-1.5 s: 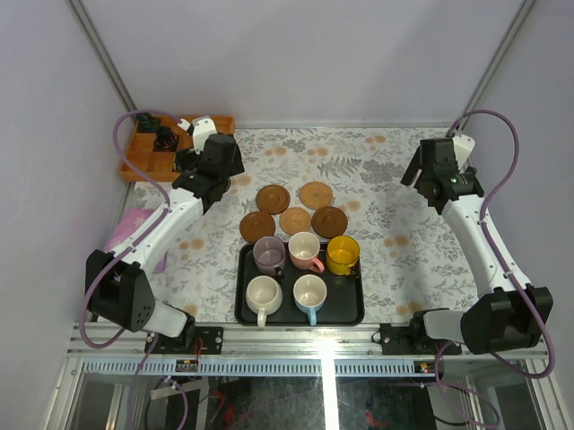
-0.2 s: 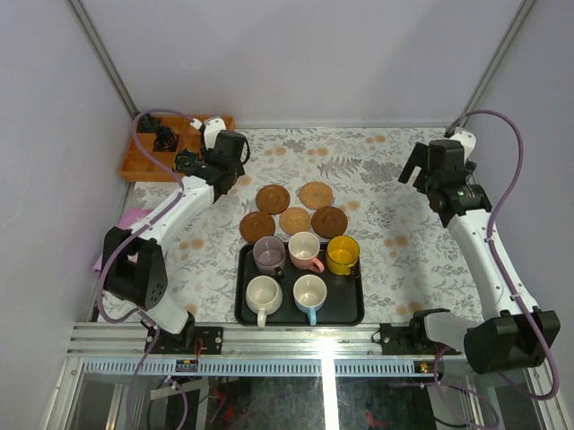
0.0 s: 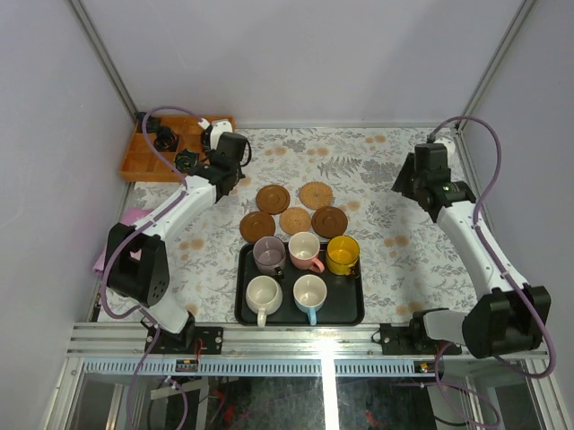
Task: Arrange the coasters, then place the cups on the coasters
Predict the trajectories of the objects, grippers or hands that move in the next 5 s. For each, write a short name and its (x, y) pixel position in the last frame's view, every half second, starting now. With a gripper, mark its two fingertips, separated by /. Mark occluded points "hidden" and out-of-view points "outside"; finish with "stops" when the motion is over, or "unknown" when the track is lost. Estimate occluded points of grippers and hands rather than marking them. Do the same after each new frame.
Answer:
brown wooden coaster: (257, 227) (257, 227) (257, 227) (257, 227) (247, 217) (240, 207) (238, 197) stops
dark brown wooden coaster: (329, 221) (329, 221) (329, 221) (329, 221) (329, 221) (344, 214) (369, 200) stops
robot's left gripper: (228, 171)/(228, 171) (234, 202)/(234, 202) (252, 219)/(252, 219) (255, 222)/(255, 222) (245, 211)/(245, 211) (237, 201)/(237, 201) (236, 190)/(236, 190) (239, 179)/(239, 179) (271, 197)/(271, 197) (279, 191)/(279, 191) (285, 190)/(285, 190)
robot's right gripper: (397, 183)/(412, 189) (359, 195)/(359, 195) (344, 209)/(344, 209) (333, 213)/(333, 213) (331, 222)/(331, 222) (349, 213)/(349, 213) (372, 198)/(372, 198) (358, 178)/(358, 178) (321, 180)/(321, 180) (317, 190)/(317, 190) (324, 195)/(324, 195)

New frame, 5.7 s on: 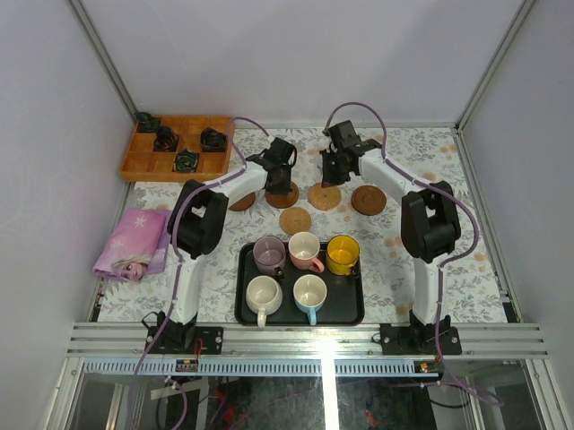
light woven coaster: (325, 196) (325, 196) (325, 195) (334, 188) (347, 177) (347, 177) (347, 177) (347, 177) (346, 181) (347, 190) (349, 194)
light woven coaster: (295, 220) (295, 220) (296, 216) (307, 203) (319, 191) (315, 193) stops
dark brown wooden coaster: (369, 200) (369, 200) (369, 200) (369, 200) (369, 200) (369, 200) (369, 200) (369, 200) (370, 202) (376, 206) (380, 209)
robot's left gripper: (283, 192)/(283, 192) (276, 195)/(276, 195) (269, 195)/(269, 195) (267, 195)/(267, 195) (272, 193)/(272, 193) (279, 192)/(279, 192) (278, 192)/(278, 192) (269, 178)/(269, 178) (260, 190)/(260, 190) stops
robot's right gripper: (321, 186)/(322, 186) (294, 209)/(295, 209) (295, 219)/(296, 219) (310, 196)/(310, 196) (321, 190)/(321, 190) (314, 192)/(314, 192) (313, 182)/(313, 182) (341, 166)/(342, 166) (346, 174)/(347, 174) (349, 189)/(349, 189) (352, 188)/(352, 188)

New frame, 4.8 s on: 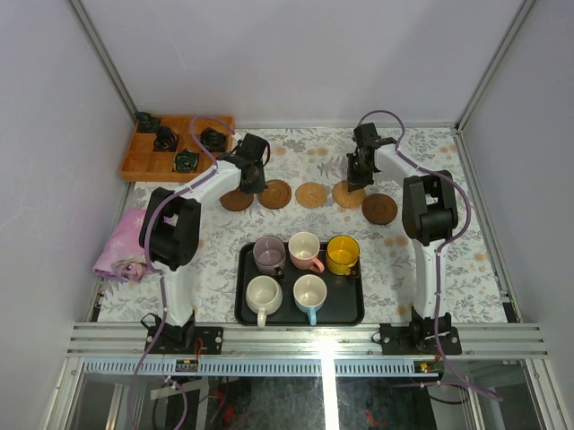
dark brown wooden coaster: (379, 209) (380, 210) (380, 210) (380, 210) (388, 199) stops
robot's left gripper: (258, 190)/(258, 190) (257, 190)/(257, 190) (255, 195)/(255, 195) (250, 196)/(250, 196) (247, 197)/(247, 197) (242, 196)/(242, 196) (234, 197)/(234, 197) (233, 191)/(233, 191) (231, 187)/(231, 187) (234, 171)/(234, 171) (247, 170)/(247, 170)
robot's right gripper: (349, 190)/(349, 190) (362, 167)/(364, 167) (378, 199)/(379, 199) (383, 209)/(383, 209) (392, 194)/(392, 194) (388, 191)/(388, 191) (388, 183)/(391, 183) (394, 149)/(423, 158) (393, 150)/(422, 160) (394, 168)/(422, 177) (366, 214)/(395, 214)

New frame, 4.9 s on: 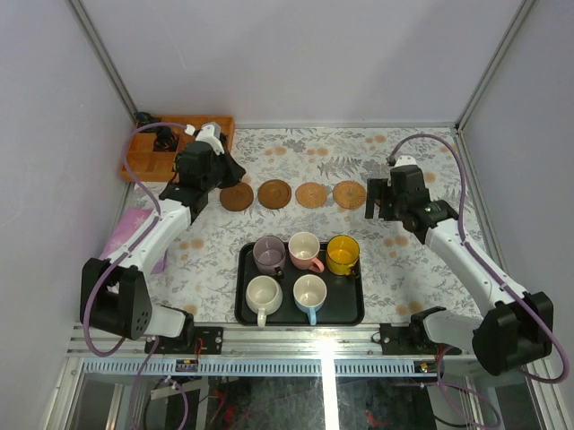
yellow cup: (343, 254) (343, 254) (343, 254) (343, 254) (343, 254) (343, 254) (346, 241) (363, 194) (387, 181) (397, 177) (397, 176)
robot's left gripper: (245, 169)/(245, 169) (243, 181)/(243, 181) (238, 190)/(238, 190) (238, 192)/(238, 192) (237, 193)/(237, 193) (238, 195)/(238, 195) (237, 195)/(237, 195) (237, 195)/(237, 195) (240, 192)/(240, 192) stops
robot's right gripper: (368, 207)/(397, 208) (363, 226)/(391, 225) (350, 241)/(377, 237) (344, 261)/(368, 255) (341, 277)/(360, 271) (342, 276)/(356, 272) (349, 270)/(353, 268) (366, 214)/(371, 213) (395, 190)/(400, 190) (392, 197)/(396, 197) (391, 196)/(395, 196)

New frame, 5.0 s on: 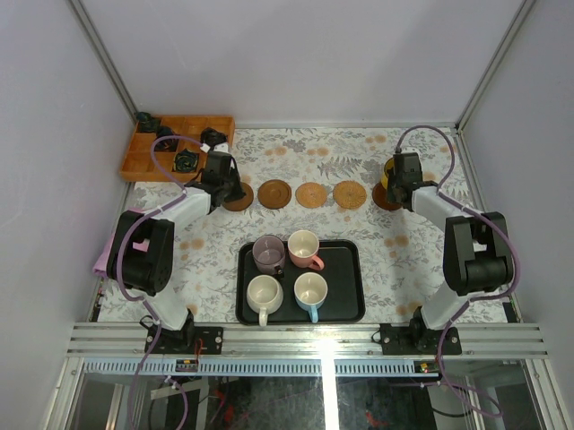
robot's left gripper: (243, 191)/(243, 191) (243, 191)/(243, 191) (243, 191)/(243, 191) (243, 191)/(243, 191) (243, 191)/(243, 191) (243, 194)/(243, 194) (243, 194)/(243, 194) (238, 192)/(238, 192) (235, 200)/(235, 200) stops
robot's right gripper: (392, 195)/(396, 196) (392, 201)/(396, 202) (390, 204)/(394, 204) (389, 204)/(393, 205) (386, 203)/(403, 206) (373, 200)/(395, 202) (339, 230)/(368, 225) (326, 251)/(352, 243) (320, 259)/(344, 248) (310, 264)/(331, 251) (305, 271)/(323, 259)

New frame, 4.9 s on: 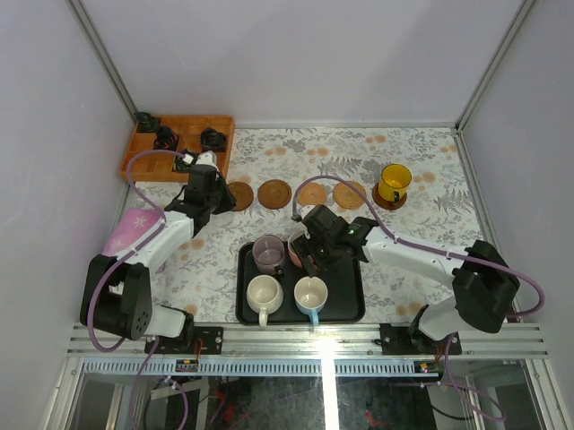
pink cup: (304, 248) (304, 246) (309, 235) hidden hidden hidden (354, 184) stops
robot's left gripper: (235, 198)/(235, 198) (237, 200)/(237, 200) (238, 199)/(238, 199) (243, 189)/(243, 189) stops
robot's right gripper: (305, 272)/(323, 259) (310, 262)/(312, 261) (320, 245)/(324, 243) (347, 204)/(351, 203) (357, 196)/(360, 196) (352, 199)/(356, 198) (350, 197)/(354, 197) (350, 200)/(354, 200) (350, 200)/(354, 200) (346, 200)/(359, 200) (347, 196)/(360, 197)

